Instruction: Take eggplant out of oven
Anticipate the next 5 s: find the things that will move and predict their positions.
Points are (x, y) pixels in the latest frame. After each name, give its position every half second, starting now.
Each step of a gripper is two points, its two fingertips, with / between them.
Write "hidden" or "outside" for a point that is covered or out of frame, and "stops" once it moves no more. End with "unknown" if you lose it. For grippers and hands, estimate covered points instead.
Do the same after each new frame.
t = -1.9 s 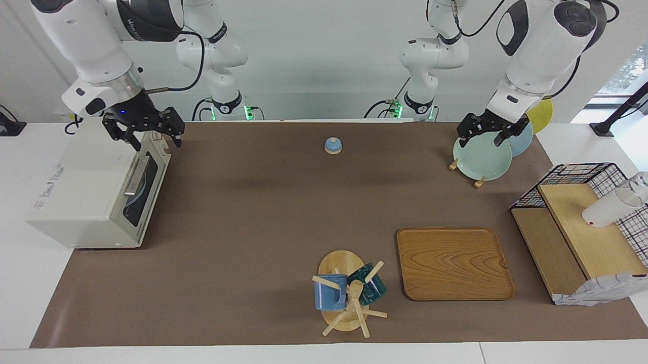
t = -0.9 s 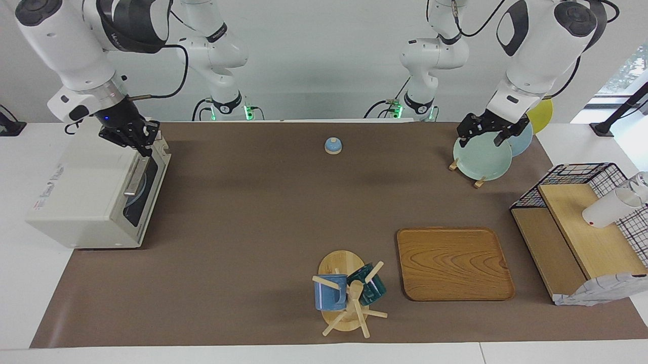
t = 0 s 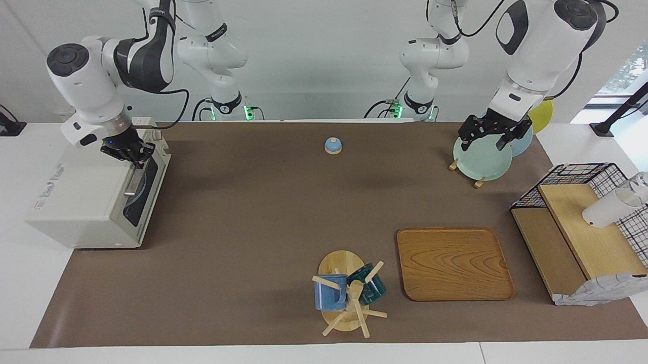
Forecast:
toaster oven door: (144, 192) (144, 192) (145, 192) (147, 192) (149, 192) (149, 192) (158, 193) (172, 201) (176, 204) stops
light blue plate: hidden hidden hidden hidden (129, 188) (129, 188) (129, 188) (148, 192) (155, 194) (156, 194) (162, 195)
dark purple eggplant: hidden hidden hidden hidden hidden hidden hidden (158, 197) (158, 197) (160, 197) (172, 198)
robot's right gripper: (138, 167)/(139, 167) (137, 167)/(137, 167) (147, 170)/(147, 170) (147, 170)/(148, 170) (147, 170)/(148, 170) (149, 170)/(149, 170) (194, 197)/(194, 197) (199, 205)/(200, 205) (194, 200)/(202, 200) (186, 197)/(195, 198) (185, 194)/(194, 195)

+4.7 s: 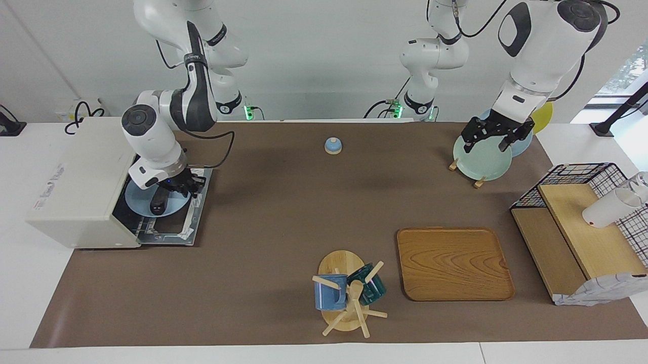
light blue plate: (157, 194) (164, 195) (164, 195) (163, 195) (163, 195) (163, 195) (163, 197) (170, 200) (192, 206) (209, 205) (225, 200)
dark purple eggplant: (161, 197) (175, 198) (176, 198) (178, 199) (178, 199) (177, 198) (179, 201) (186, 202) (201, 203) (210, 199) (215, 192)
robot's right gripper: (186, 196)/(195, 196) (185, 195)/(193, 195) (188, 201)/(196, 201) (190, 204)/(197, 204) (191, 204)/(198, 205) (192, 205)/(199, 205) (194, 205)/(196, 205) (200, 203)/(201, 204) (217, 203)/(218, 203) (244, 200)/(245, 200) (249, 196)/(250, 196)

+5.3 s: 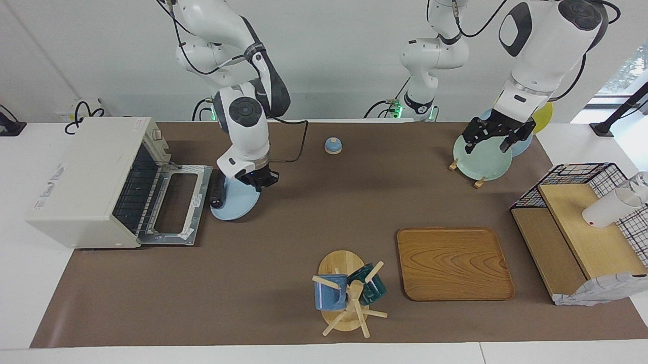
light blue plate: (234, 197) (259, 190) (280, 187) (303, 188) (319, 186) (325, 186) stops
dark purple eggplant: (218, 188) (240, 182) (260, 179) (282, 179) (299, 178) (312, 178) stops
robot's left gripper: (471, 151)/(503, 149) (471, 151)/(503, 149) (471, 151)/(503, 149) (471, 151)/(503, 149) (471, 152)/(503, 149) (471, 153)/(504, 150) (469, 154)/(501, 152) (432, 154)/(464, 154) (354, 164)/(384, 164) (306, 171)/(333, 172) (299, 180)/(324, 181)
robot's right gripper: (257, 191)/(258, 191) (281, 185)/(282, 186) (304, 189)/(304, 189) (327, 189)/(328, 189) (350, 185)/(351, 185) (352, 188)/(354, 188) (331, 183)/(341, 185) (263, 182)/(264, 182) (217, 192)/(217, 193) (208, 198)/(208, 198) (204, 195)/(204, 195)

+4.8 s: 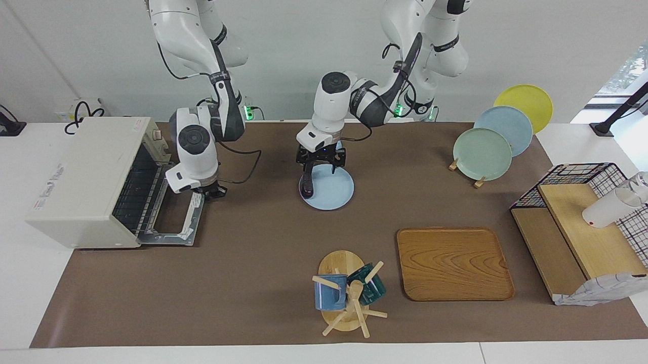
toaster oven door: (176, 204) (165, 200) (153, 196) (144, 192) stops
dark purple eggplant: (308, 178) (309, 178) (310, 179) (311, 179) (329, 187) (415, 217) (452, 238) (455, 251) (458, 260) stops
robot's left gripper: (299, 180)/(325, 181) (297, 178)/(322, 180) (301, 180)/(317, 181) (306, 182)/(314, 182) (341, 194)/(350, 193) (431, 222)/(440, 220) (460, 257)/(469, 255) (456, 261)/(476, 257) (478, 212)/(508, 205) (482, 145)/(513, 140) (474, 140)/(504, 136)
robot's right gripper: (206, 198)/(207, 198) (184, 181)/(185, 181) (139, 164)/(139, 164) (143, 136)/(145, 136) (135, 134)/(165, 135) (138, 134)/(176, 133) (132, 135)/(169, 135) (129, 136)/(166, 137) (116, 134)/(152, 136) (123, 132)/(160, 134) (122, 132)/(159, 134)

